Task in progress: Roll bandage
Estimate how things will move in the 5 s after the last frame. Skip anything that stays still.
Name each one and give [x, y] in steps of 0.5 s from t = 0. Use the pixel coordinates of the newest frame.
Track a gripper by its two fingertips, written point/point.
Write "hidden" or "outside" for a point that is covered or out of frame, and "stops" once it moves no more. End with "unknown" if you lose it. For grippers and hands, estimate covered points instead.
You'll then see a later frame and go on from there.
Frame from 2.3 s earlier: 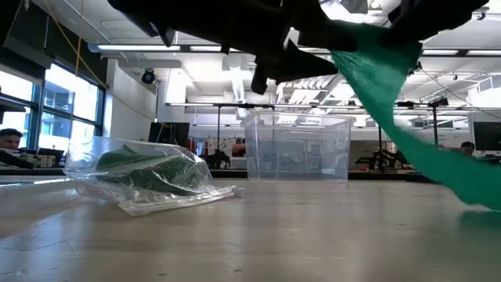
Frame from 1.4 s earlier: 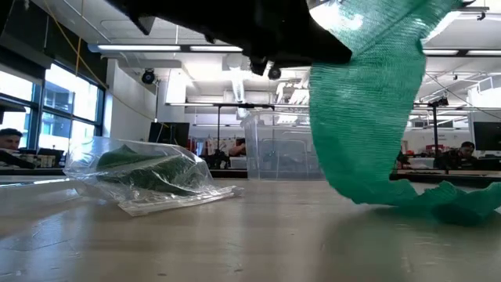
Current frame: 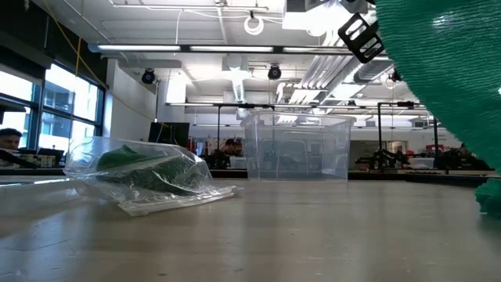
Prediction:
green bandage: [458, 78] [452, 78] [446, 94] [436, 101] [416, 107] [394, 113] [377, 117] [381, 112] [376, 118] [327, 74] [434, 43]
robot's left gripper: outside outside outside outside outside [278, 4]/[278, 4] outside outside outside outside outside

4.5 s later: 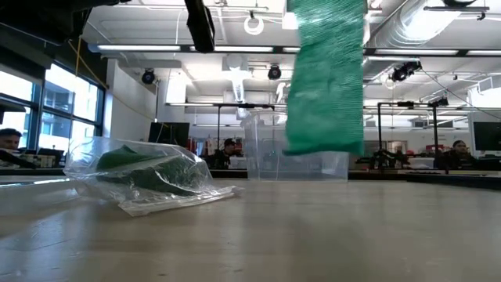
green bandage: [327, 74] [434, 43] [406, 101] [378, 159] [379, 185] [425, 168] [476, 177] [465, 89] [392, 67] hidden hidden
clear plastic bag with green contents: [146, 174] [146, 174] [149, 171] [151, 168] [153, 167] [164, 164] [187, 155] [241, 167] [256, 172] stops
robot's left gripper: outside outside [294, 153]/[297, 149] [290, 179]/[305, 166] [285, 186]/[301, 175] [285, 186]/[296, 181] [295, 134]/[310, 114] [323, 38]/[347, 18] [258, 26]/[277, 10] [270, 45]/[293, 26] [469, 56]/outside
robot's right gripper: outside outside outside [431, 71]/[415, 79] [420, 238]/[409, 231] outside outside outside outside outside outside

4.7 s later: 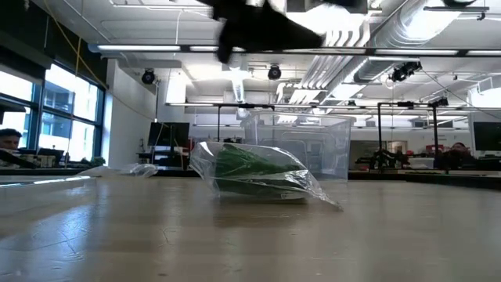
green bandage: hidden hidden [456, 106] [462, 125] [453, 179] [449, 194] [448, 197] [460, 199] [458, 200] hidden hidden
robot's left gripper: [318, 45]/[348, 13] outside [329, 56]/[353, 59] [309, 57]/[332, 61] [310, 56]/[334, 59] [386, 91]/[431, 68] [466, 164]/outside [485, 213]/outside [468, 215]/outside [490, 116]/outside outside
robot's right gripper: outside outside outside outside outside outside/[481, 164] [444, 184]/[421, 177] [441, 171]/[420, 170] [452, 171]/[427, 173] [442, 157]/[419, 161] [401, 196]/[389, 193]

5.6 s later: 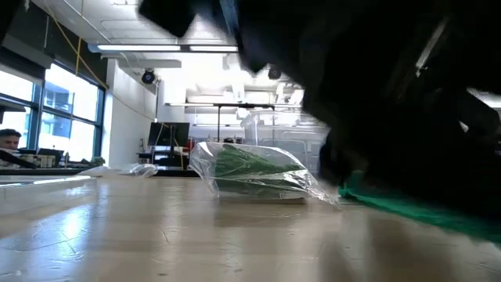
green bandage: [427, 205] [425, 202] [419, 192] [419, 166] [419, 169] [415, 170] [413, 164] [415, 185] [415, 205] [406, 175] [375, 186]
clear plastic bag with green contents: [256, 172] [256, 172] [256, 172] [254, 172] [254, 172] [254, 172] [254, 172] [250, 171] [243, 171] stops
robot's left gripper: outside outside outside outside outside outside outside outside outside outside [387, 50]/[443, 3]
robot's right gripper: [375, 196]/[368, 194] [366, 193]/[360, 192] [365, 192]/[359, 191] [353, 189]/[348, 188] [351, 185]/[345, 185] [339, 179]/[331, 180] [328, 178]/[325, 177] [331, 190]/[326, 188] [329, 190]/[325, 186] [333, 192]/[327, 188] [358, 188]/[346, 182]

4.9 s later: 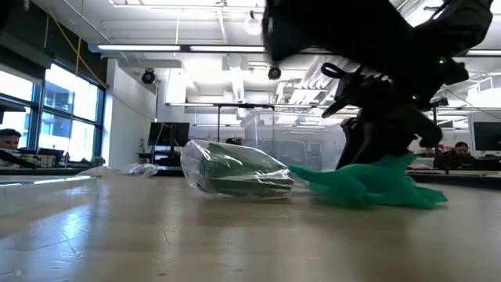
green bandage: [372, 186] [386, 186] [401, 186] [415, 186] [418, 188] [419, 189] [420, 190] [409, 157] [385, 125] [385, 127] [383, 133]
robot's left gripper: [426, 97]/outside [356, 136]/[393, 129] [363, 154]/[394, 151] [362, 152]/[393, 151] [377, 29]/[410, 11] [373, 50]/[407, 30] [360, 60]/[394, 43] [360, 50]/[395, 35] outside [377, 21]/[397, 12] [382, 37]/[400, 28]
robot's right gripper: [353, 186]/[342, 181] [405, 195]/[386, 185] [407, 176]/[392, 169] [410, 178]/[405, 176] [407, 78]/[407, 78] [412, 149]/[393, 147] [414, 194]/[404, 192] [411, 112]/[406, 114] [411, 61]/[406, 63] stops

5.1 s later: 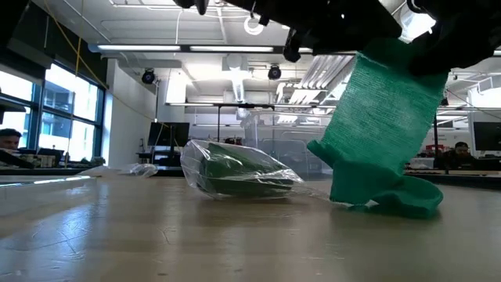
green bandage: [382, 135] [378, 143] [365, 148] [351, 154] [351, 148] [403, 96] [380, 77] [354, 122] [309, 157] [307, 161] [307, 161]
robot's left gripper: [380, 47]/[397, 38] [375, 72]/[390, 63] [365, 87]/[366, 87] [307, 75]/[307, 75] [297, 90]/[297, 90] [289, 83]/[289, 83] [279, 118]/[279, 118] [285, 121]/[285, 121] stops
robot's right gripper: [409, 67]/[404, 69] [400, 86]/[396, 87] [386, 77]/[374, 81] [448, 33]/[418, 50] [355, 176]/[347, 175] outside outside outside outside/[466, 113] [408, 161]/[386, 151] [384, 200]/[382, 199]

